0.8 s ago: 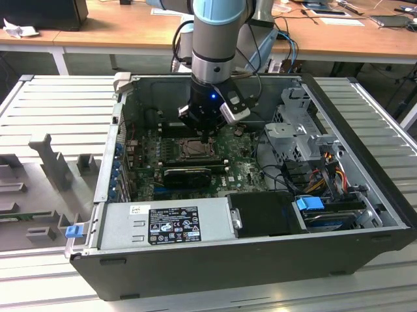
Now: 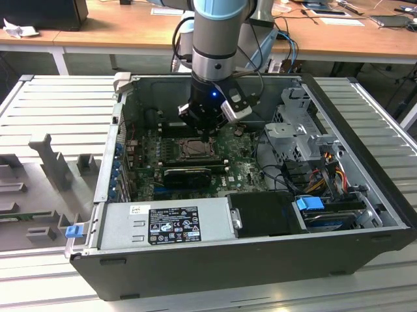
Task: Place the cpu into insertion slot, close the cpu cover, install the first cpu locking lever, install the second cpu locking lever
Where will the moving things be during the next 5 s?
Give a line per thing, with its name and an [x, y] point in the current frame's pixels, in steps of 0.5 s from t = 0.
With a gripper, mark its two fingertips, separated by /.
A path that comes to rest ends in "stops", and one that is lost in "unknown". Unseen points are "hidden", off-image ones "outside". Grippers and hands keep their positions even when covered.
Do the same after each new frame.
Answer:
gripper: [205, 141]/[205, 141] [205, 142]/[205, 142] [205, 141]/[205, 141] [205, 137]/[205, 137] [206, 139]/[205, 139] [206, 141]/[206, 141] [206, 143]/[206, 143] [207, 144]/[206, 144] [207, 143]/[207, 143] [207, 145]/[207, 145] [208, 149]/[208, 149]

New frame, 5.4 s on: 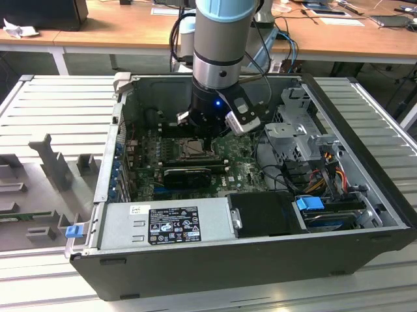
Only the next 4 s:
gripper: [206, 149]/[206, 149] [194, 153]/[193, 153] [190, 156]/[190, 156] [186, 159]/[185, 159] [182, 161]/[182, 161] [178, 160]/[178, 160] stops

